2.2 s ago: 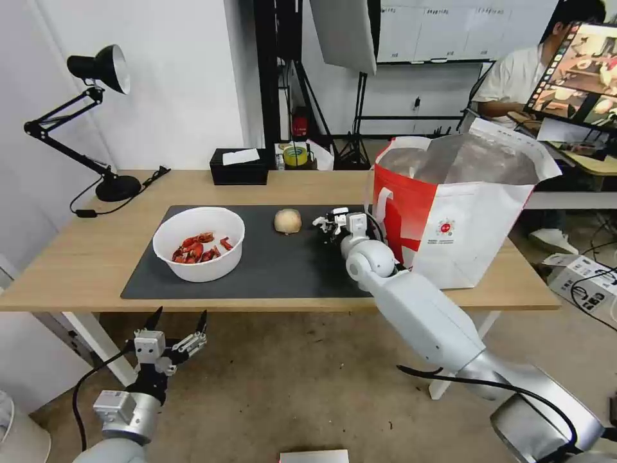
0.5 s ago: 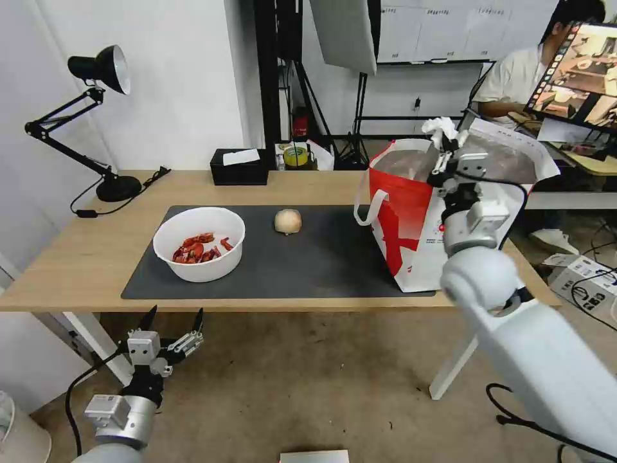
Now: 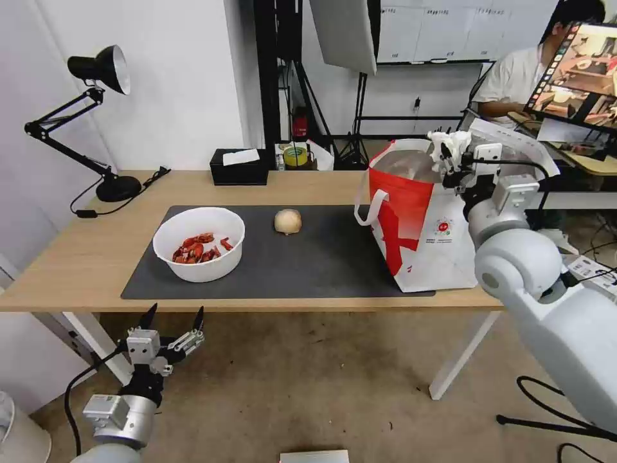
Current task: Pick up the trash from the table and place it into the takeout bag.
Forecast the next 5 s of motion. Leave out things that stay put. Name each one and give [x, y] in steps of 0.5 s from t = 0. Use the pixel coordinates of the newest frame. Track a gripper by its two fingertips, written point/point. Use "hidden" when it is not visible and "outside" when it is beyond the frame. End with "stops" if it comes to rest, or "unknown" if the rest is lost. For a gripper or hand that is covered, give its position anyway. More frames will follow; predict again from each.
robot's left gripper: [155, 307]/[203, 309] [155, 305]/[203, 307] [154, 304]/[202, 305] [156, 303]/[204, 304] [158, 309]/[204, 310] [159, 315]/[205, 317] [161, 316]/[207, 318] [158, 316]/[204, 318] [154, 318]/[201, 320] stops
robot's right gripper: [465, 143]/[443, 145] [481, 138]/[430, 146] [438, 139]/[391, 146] [411, 220]/[370, 240] [415, 304]/[377, 318] [399, 313]/[361, 329] [385, 294]/[348, 311] [341, 247]/[304, 269] [319, 219]/[283, 233] [316, 200]/[279, 210] [304, 200]/[270, 208]

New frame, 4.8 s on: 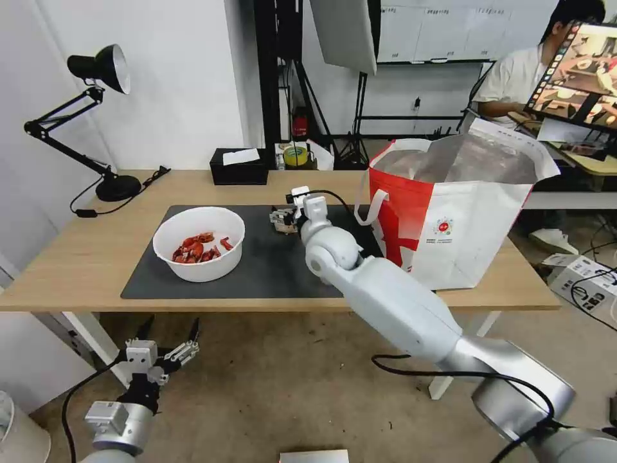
round beige bun: [287, 221] [287, 221] [287, 221] [287, 221] [287, 221] [291, 216] [302, 202] [323, 173] hidden hidden hidden
robot's right gripper: [309, 199]/[274, 207] [302, 201]/[269, 209] [303, 205]/[271, 212] [303, 212]/[272, 220] [306, 216]/[276, 223] [299, 219]/[285, 223] [299, 210]/[297, 210] [323, 185]/[321, 186] [408, 117]/[405, 118] [440, 155]/[428, 155] [460, 155]/[420, 153]

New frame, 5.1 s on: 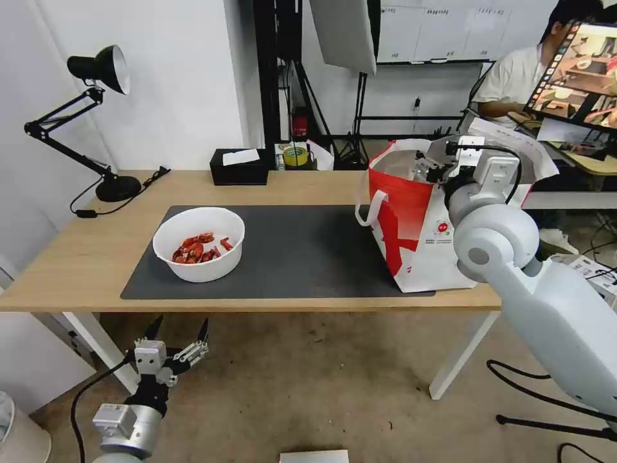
robot's left gripper: [161, 318]/[208, 320] [155, 314]/[203, 316] [154, 312]/[202, 314] [154, 313]/[202, 314] [155, 314]/[203, 315] [150, 303]/[199, 305] [137, 233]/[184, 238] [140, 230]/[179, 227] [132, 256]/[166, 242] [148, 258]/[179, 243] [159, 258]/[180, 249]
robot's right gripper: [463, 156]/[418, 153] [453, 144]/[405, 142] [395, 179]/[354, 197] [416, 272]/[378, 290] [420, 302]/[381, 312] stops

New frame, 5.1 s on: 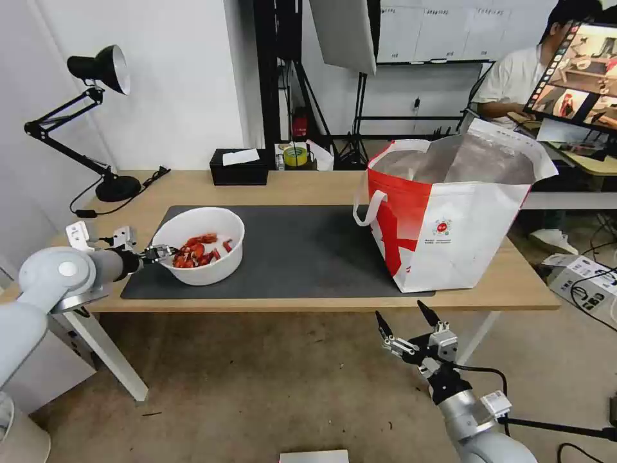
white bowl of crayfish shells: [198, 246] [222, 223] [246, 200] [271, 177] [346, 122] [410, 103] [432, 119] [439, 138] [446, 157] [428, 184] hidden
robot's left gripper: [159, 257]/[176, 249] [173, 245]/[173, 245] [190, 216]/[190, 216] [234, 164]/[234, 164] [299, 95]/[299, 95] [377, 89]/[377, 89] [380, 102]/[380, 102] [398, 111]/[399, 111] [407, 131]/[408, 131] [403, 149]/[411, 150] [391, 154]/[424, 158]

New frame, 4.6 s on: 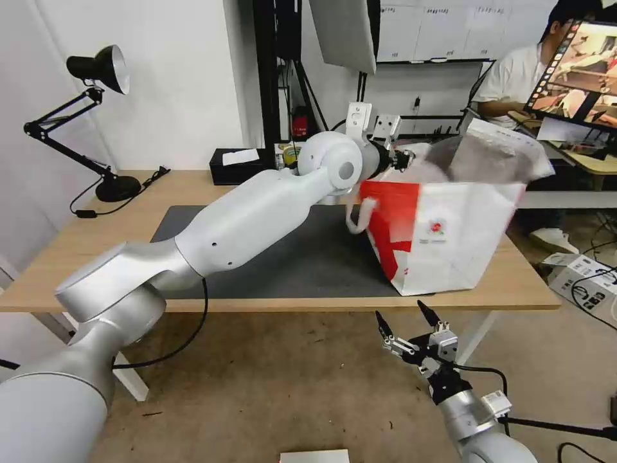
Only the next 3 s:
robot's left gripper: [402, 154]/[416, 156] [382, 149]/[419, 153] [302, 156]/[341, 161] [227, 188]/[266, 195] [166, 234]/[209, 238] [125, 290]/[172, 288] [134, 312]/[179, 311]

